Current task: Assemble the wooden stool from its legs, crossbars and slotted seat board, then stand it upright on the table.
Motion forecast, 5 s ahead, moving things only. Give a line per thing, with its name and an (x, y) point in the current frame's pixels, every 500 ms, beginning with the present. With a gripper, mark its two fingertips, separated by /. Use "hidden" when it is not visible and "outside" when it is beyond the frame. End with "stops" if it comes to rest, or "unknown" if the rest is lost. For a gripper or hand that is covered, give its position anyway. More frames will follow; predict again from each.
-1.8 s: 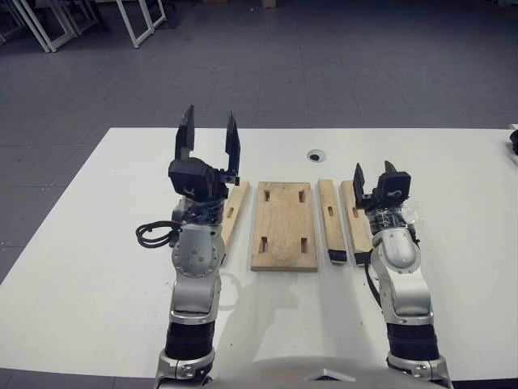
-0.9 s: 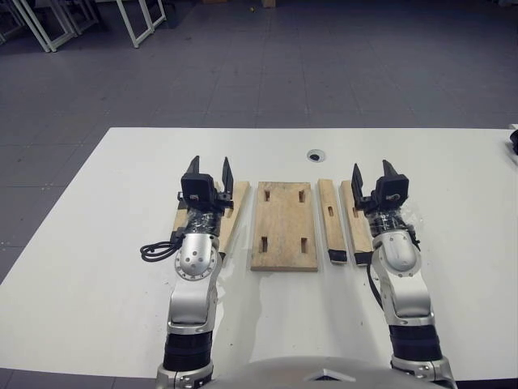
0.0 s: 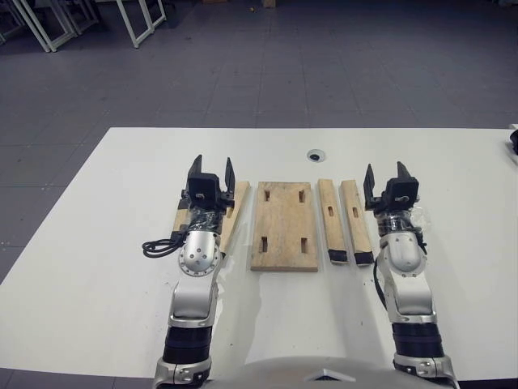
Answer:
short black-tipped wooden crossbar: hidden hidden (374, 213) (325, 180) (301, 196) (281, 194) (203, 182) (182, 196) (188, 199) (192, 196) (193, 194)
left gripper: (201, 155)/(228, 157) (199, 160)/(227, 163) (212, 165)/(236, 166) (268, 167)/(280, 162) (268, 167)/(288, 166) (253, 167)/(266, 166) (179, 160)/(190, 158) (162, 175)/(172, 174) (163, 166)/(175, 164) (137, 93)/(155, 93) (159, 100)/(176, 100)
right gripper: (369, 164)/(398, 161) (376, 203)/(398, 200) (372, 226)/(388, 221) (331, 199)/(342, 186) (308, 212)/(317, 197) (308, 218)/(318, 202) (311, 230)/(324, 207) (314, 231)/(326, 210) (314, 233)/(327, 212) (312, 235)/(324, 213) (311, 235)/(323, 213)

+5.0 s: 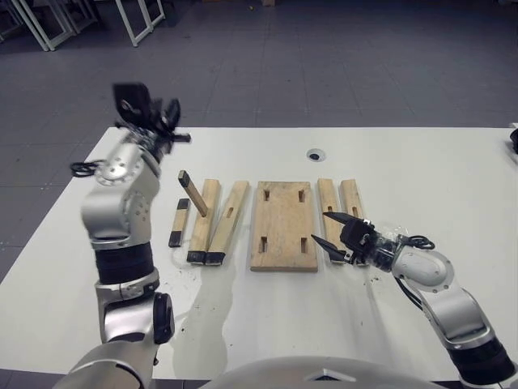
slotted wooden seat board: (284, 226) (284, 226) (284, 226) (284, 226) (284, 226) (284, 226) (284, 226) (284, 226) (284, 226) (276, 231) (263, 243)
short black-tipped wooden crossbar: (193, 194) (194, 194) (193, 195) (188, 196) (184, 197) (208, 96) (273, 117) (287, 130) (300, 139) (303, 140) (290, 156)
slotted wooden leg: (205, 221) (205, 221) (205, 221) (201, 222) (197, 223) (250, 132) (321, 148) (335, 157) (346, 161) (344, 154) (328, 165)
left gripper: (159, 100)/(176, 100) (165, 95)/(183, 97) (181, 224)/(210, 224) (180, 234)/(206, 235) (178, 241)/(201, 243) (227, 171)/(247, 169) (268, 199)/(289, 204) (249, 192)/(268, 201) (237, 196)/(255, 210) (244, 232)/(255, 249) (234, 243)/(240, 253)
right gripper: (311, 235)/(323, 213) (311, 237)/(323, 216) (312, 239)/(325, 219) (313, 240)/(325, 219) (313, 241)/(325, 220) (297, 186)/(315, 175) (291, 164)/(307, 160) (305, 175)/(313, 168) (317, 182)/(321, 173) (316, 176)/(323, 168) (305, 187)/(314, 177)

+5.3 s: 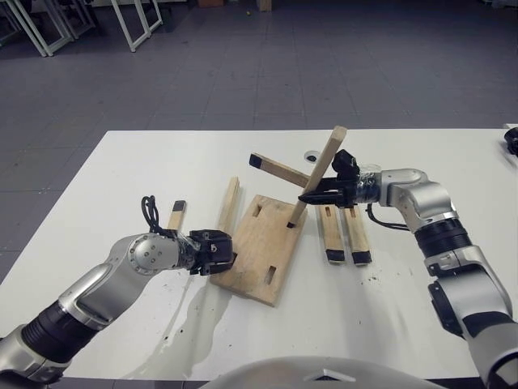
slotted wooden seat board: (261, 249) (260, 243) (262, 239) (266, 237) (267, 238) (270, 241) (272, 229) (274, 218) (276, 213) (282, 211) (297, 210)
short black-tipped wooden crossbar: (281, 170) (272, 171) (272, 168) (279, 164) (282, 164) (288, 167) (287, 157) (285, 147) (284, 143) stops
slotted wooden leg: (317, 177) (308, 174) (306, 171) (313, 167) (317, 167) (323, 169) (320, 159) (317, 149) (316, 144) (317, 140) (318, 133)
slotted wooden leg: (224, 222) (224, 222) (226, 221) (228, 220) (227, 220) (227, 220) (226, 220) (224, 220) (223, 220) (229, 222) (240, 224)
slotted wooden leg: (356, 222) (356, 222) (356, 222) (356, 222) (356, 222) (356, 222) (356, 222) (356, 222) (361, 220) (381, 142) (378, 35)
left gripper: (229, 246)/(236, 255) (230, 243)/(236, 252) (232, 239)/(238, 248) (235, 236)/(242, 244) (236, 235)/(243, 244) (238, 235)/(245, 245) (235, 224)/(248, 234) (233, 214)/(250, 223) (223, 209)/(243, 217) (226, 211)/(246, 221) (253, 216)/(272, 231)
right gripper: (298, 198)/(308, 186) (291, 196)/(303, 181) (290, 192)/(304, 177) (319, 160)/(334, 147) (328, 113)/(348, 99) (270, 103)/(288, 88) (307, 163)/(328, 153) (344, 224)/(368, 218) (359, 237)/(380, 232) (375, 171)/(398, 169) (368, 79)/(395, 77)

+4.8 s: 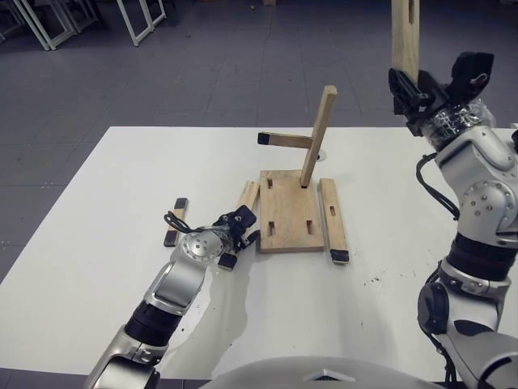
slotted wooden seat board: (290, 211) (307, 208) (307, 208) (307, 208) (307, 208) (307, 208) (311, 219) (317, 232) (323, 245) stops
short black-tipped wooden crossbar: (285, 140) (287, 139) (287, 139) (287, 139) (287, 139) (287, 139) (289, 150) (293, 162) (296, 175) stops
slotted wooden leg: (319, 136) (316, 129) (316, 129) (316, 129) (316, 129) (316, 129) (319, 137) (323, 148) (327, 159) stops
slotted wooden leg: (333, 221) (354, 213) stops
slotted wooden leg: (405, 28) (337, 45) (283, 119) (260, 162) (238, 155) (212, 151) (220, 161) (236, 174) (252, 186) (258, 187) (262, 184)
left gripper: (241, 217)/(260, 232) (270, 215)/(291, 231) (266, 169)/(289, 177) (271, 157)/(285, 165) (248, 150)/(259, 152) (225, 148)/(237, 151) (232, 159)/(244, 163) (245, 172)/(257, 178) (259, 185)/(271, 192) (264, 186)/(276, 195) (267, 184)/(280, 194)
right gripper: (391, 70)/(419, 71) (334, 93)/(359, 86) (313, 168)/(326, 151) (306, 210)/(312, 188) (309, 227)/(308, 202) (330, 214)/(339, 195) (340, 221)/(347, 202) (346, 235)/(347, 215) (352, 248)/(347, 228) (342, 227)/(341, 202) (329, 196)/(334, 166)

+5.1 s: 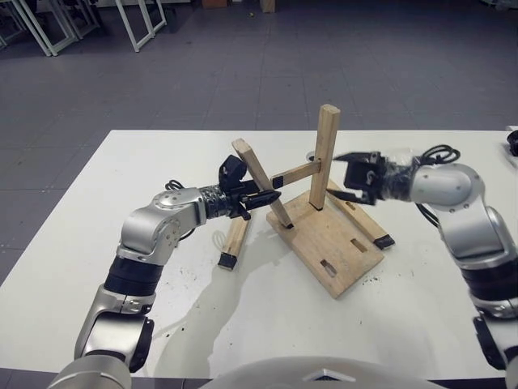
slotted wooden seat board: (325, 243) (324, 242) (323, 240) (323, 239) (321, 240) (308, 242) (291, 244) stops
short black-tipped wooden crossbar: (295, 174) (299, 172) (303, 171) (306, 170) (305, 170) (302, 171) stops
short black-tipped wooden crossbar: hidden hidden hidden (176, 222) (176, 222) (176, 222) hidden (176, 222) (176, 222) (176, 223) (148, 133)
slotted wooden leg: (325, 157) (329, 156) (334, 155) (337, 154) (337, 155) (336, 160) (336, 168) stops
slotted wooden leg: (263, 184) (266, 179) (269, 174) (272, 170) (271, 171) (268, 167) (264, 162) stops
left gripper: (268, 183)/(281, 194) (268, 185)/(281, 197) (268, 187)/(282, 199) (260, 189)/(275, 203) (222, 113)/(243, 123) (220, 0)/(246, 0) (224, 22)/(254, 23) (166, 77)/(201, 81) (144, 187)/(171, 188) (160, 232)/(175, 230) (135, 159)/(154, 160)
right gripper: (326, 190)/(333, 159) (314, 165)/(323, 132) (302, 140)/(314, 106) (305, 137)/(319, 103) (350, 210)/(356, 183) (345, 241)/(346, 216) (329, 228)/(336, 204) (333, 207)/(347, 187) (347, 199)/(364, 181) (350, 202)/(369, 185) (344, 181)/(361, 171)

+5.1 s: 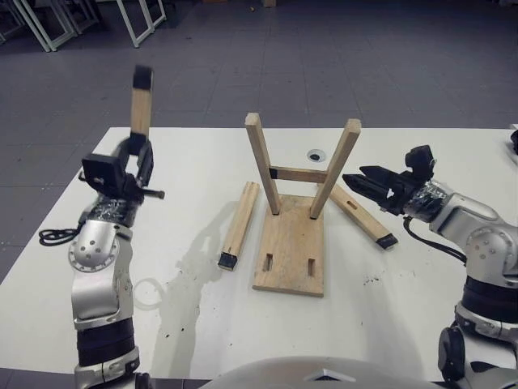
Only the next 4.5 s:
short black-tipped wooden crossbar: (141, 110) (261, 85) (305, 94) (322, 86) (383, 118) (362, 183) (367, 187) (380, 186) stops
slotted wooden leg: (357, 212) (357, 212) (357, 212) (357, 212) (357, 212) (358, 212) (367, 213) (377, 213) stops
left gripper: (127, 140)/(148, 142) (228, 115)/(247, 130) (267, 122)/(284, 139) (261, 124)/(284, 149) (241, 160)/(261, 181) (241, 164)/(261, 183) (241, 167)/(261, 185) (240, 169)/(261, 187) (239, 168)/(259, 186) (237, 173)/(257, 190)
right gripper: (342, 176)/(359, 168) (329, 75)/(330, 88) (311, 64)/(318, 78) (323, 57)/(332, 70) (380, 105)/(392, 104) (355, 173)/(367, 168) (360, 179)/(372, 173) (396, 79)/(414, 73) (367, 139)/(380, 134) (405, 169)/(426, 165)

